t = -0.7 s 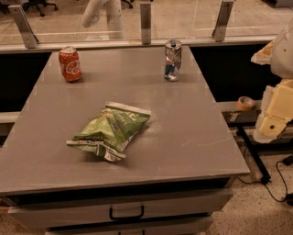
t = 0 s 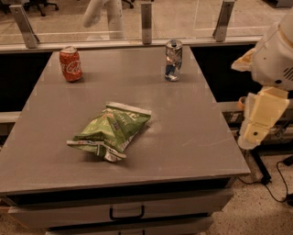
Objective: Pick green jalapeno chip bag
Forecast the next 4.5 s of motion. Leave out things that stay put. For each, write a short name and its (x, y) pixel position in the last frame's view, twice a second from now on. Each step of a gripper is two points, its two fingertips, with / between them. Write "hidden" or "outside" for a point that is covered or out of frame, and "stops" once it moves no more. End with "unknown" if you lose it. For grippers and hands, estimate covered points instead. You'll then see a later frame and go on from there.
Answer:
green jalapeno chip bag: (111, 131) (111, 131) (111, 131) (111, 131) (111, 131) (111, 131) (111, 131) (106, 131) (98, 124) (93, 107)
robot gripper: (245, 146)/(233, 67) (220, 157)/(197, 74) (194, 168)/(162, 81) (173, 156)/(141, 71) (143, 143)/(108, 67) (133, 139)/(105, 81) (124, 136)/(102, 96) (110, 132)/(98, 111) (100, 120)/(94, 107) (98, 97)/(93, 89)

